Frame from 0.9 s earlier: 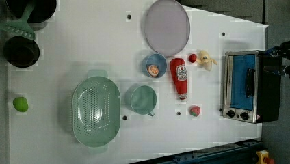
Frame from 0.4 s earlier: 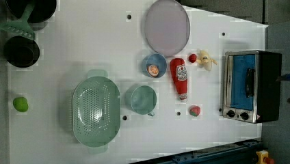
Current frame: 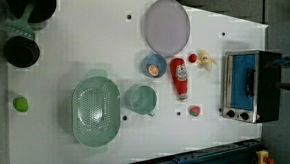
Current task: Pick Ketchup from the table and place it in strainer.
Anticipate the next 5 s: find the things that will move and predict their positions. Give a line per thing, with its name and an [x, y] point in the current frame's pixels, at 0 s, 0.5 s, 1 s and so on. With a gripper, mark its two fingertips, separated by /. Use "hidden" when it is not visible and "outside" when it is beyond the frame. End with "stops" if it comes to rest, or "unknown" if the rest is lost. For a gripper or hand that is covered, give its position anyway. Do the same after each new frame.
red ketchup bottle: [179, 77] [179, 77] [179, 77] [179, 77] [181, 76] [180, 74] [180, 72] [195, 72] [211, 72] [179, 84] [131, 100]
black robot gripper: [267, 63]/[275, 85] [217, 71]/[231, 82] [197, 72]/[208, 73] [180, 77]/[192, 76] [172, 84]/[186, 84] [170, 84]/[184, 83] [172, 82]/[184, 81] [187, 83]/[201, 83] [203, 84]/[219, 85] [172, 97]/[188, 98] [123, 113]/[141, 112]

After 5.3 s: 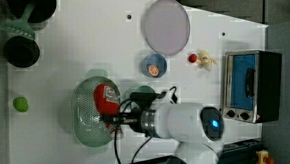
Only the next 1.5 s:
red ketchup bottle: [109, 108] [101, 112] [94, 113] [94, 108]
black robot gripper: [100, 118]/[118, 118] [113, 108]/[129, 109] [140, 95]/[156, 99] [216, 70]/[232, 89]

